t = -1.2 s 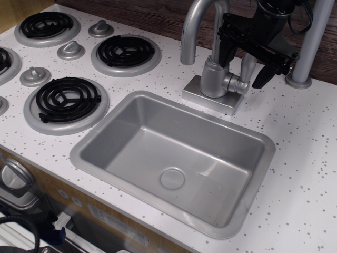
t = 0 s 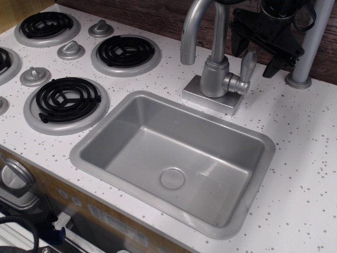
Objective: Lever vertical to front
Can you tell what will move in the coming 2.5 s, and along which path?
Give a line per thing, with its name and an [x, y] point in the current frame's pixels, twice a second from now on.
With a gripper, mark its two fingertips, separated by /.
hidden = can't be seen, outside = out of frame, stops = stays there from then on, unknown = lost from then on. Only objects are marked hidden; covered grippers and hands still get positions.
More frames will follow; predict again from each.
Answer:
silver faucet lever: [245, 73] [245, 74] [243, 77] [240, 85] [237, 92] [235, 99]
black robot gripper: [235, 55]/[266, 76] [239, 57]/[260, 71] [237, 63]/[255, 75] [227, 78]/[250, 91] [217, 93]/[246, 108] [209, 105]/[242, 121]

